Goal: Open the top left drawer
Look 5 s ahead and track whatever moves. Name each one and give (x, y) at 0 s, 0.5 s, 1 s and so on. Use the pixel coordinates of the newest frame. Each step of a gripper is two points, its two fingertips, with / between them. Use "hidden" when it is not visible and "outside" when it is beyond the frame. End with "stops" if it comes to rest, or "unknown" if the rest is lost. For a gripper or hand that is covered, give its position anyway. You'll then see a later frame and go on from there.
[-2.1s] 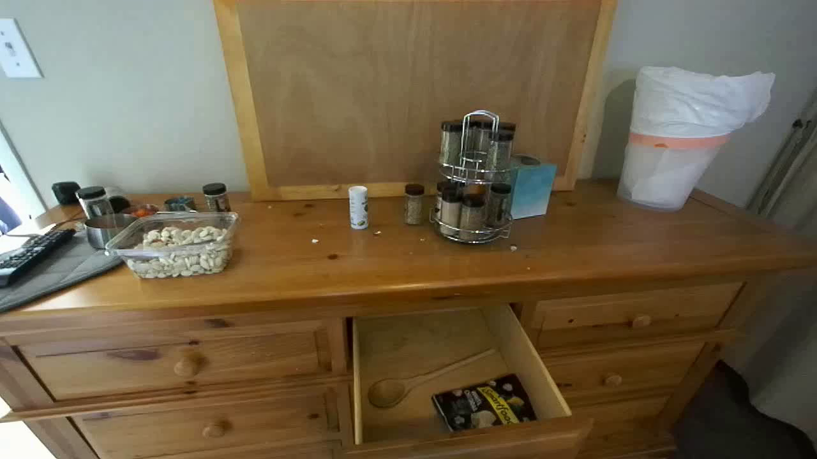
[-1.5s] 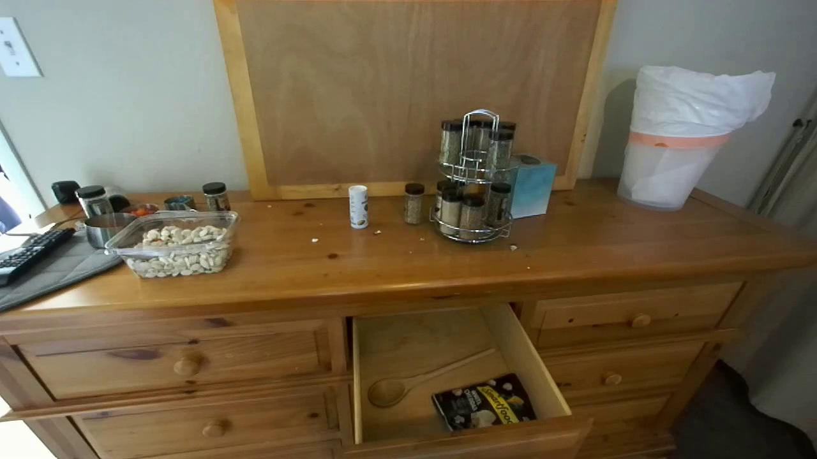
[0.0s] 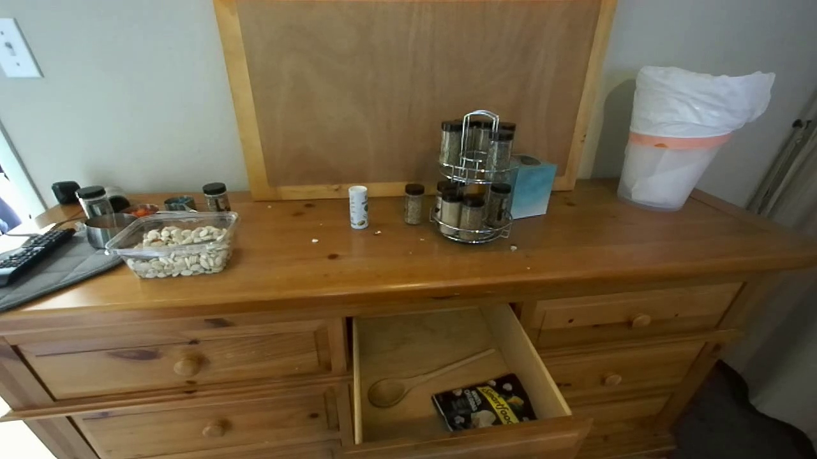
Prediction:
gripper: outside outside (73, 328)/(18, 326) (86, 349)/(34, 345) (90, 351)/(34, 350) (118, 352)/(56, 361) (137, 358)/(78, 368) (158, 373)/(102, 384) (160, 382)/(105, 393) (168, 385)/(115, 395) (191, 381)/(141, 393)

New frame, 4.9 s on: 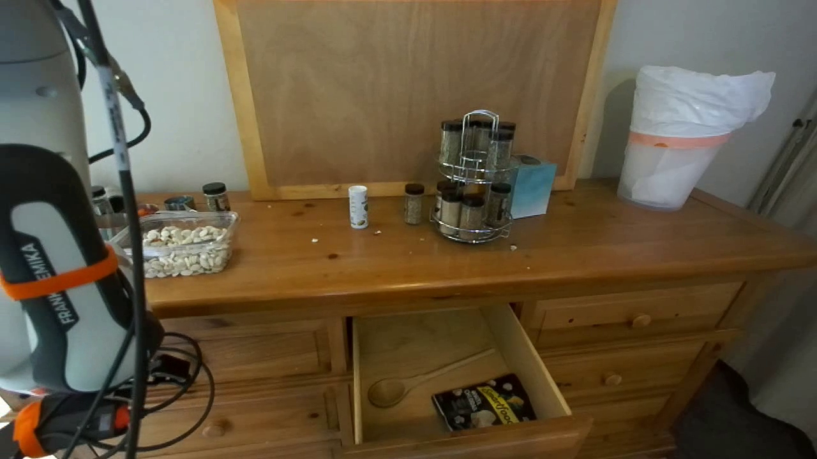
wooden drawer with round knob: (186, 357) (186, 357) (186, 357) (186, 357) (186, 357) (186, 357) (186, 357) (184, 361) (180, 368) (176, 377) (172, 387)
gripper: (185, 382)/(134, 394) (181, 358)/(132, 368) (175, 363)/(126, 371) (195, 381)/(147, 389) (198, 362)/(150, 371) (199, 362)/(154, 371) (200, 367)/(176, 372) (200, 369)/(176, 373) (190, 389)/(164, 394) (171, 432)/(141, 437) (160, 453)/(129, 458)

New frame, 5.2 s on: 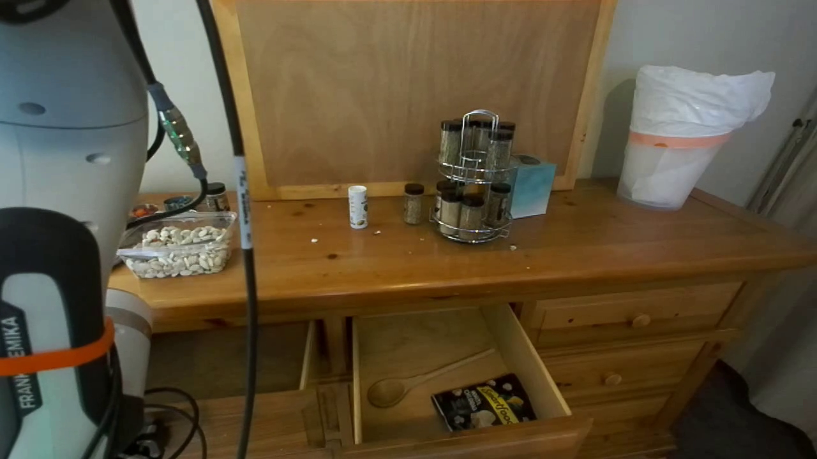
gripper: (157, 458)/outside outside outside outside outside outside outside outside outside outside outside

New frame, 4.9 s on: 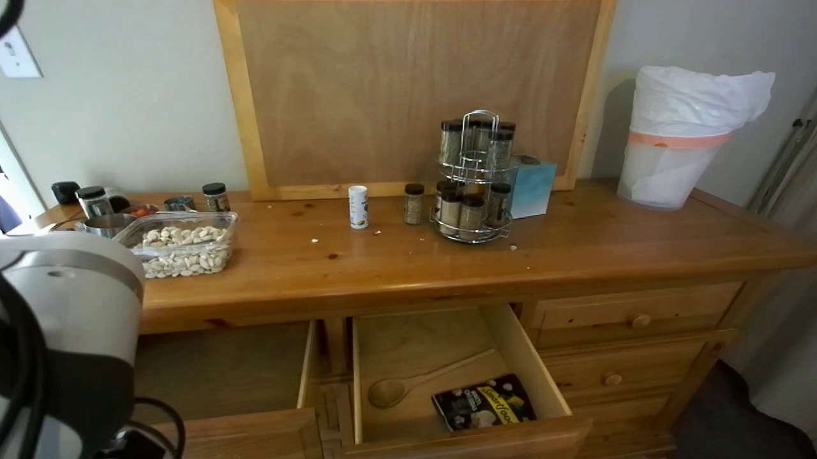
wooden drawer with round knob: (166, 399) (166, 399) (166, 399) (166, 399) (166, 399) (166, 399) (163, 403) (163, 403) (163, 404) (161, 406) (155, 417)
gripper: outside (175, 416)/(106, 426) (172, 369)/(106, 389) (159, 378)/(94, 396) (168, 416)/(104, 428) (173, 423)/(109, 431) (166, 434)/(99, 440) (166, 433)/(99, 441) (151, 432)/(82, 443) (142, 434)/(72, 445) outside

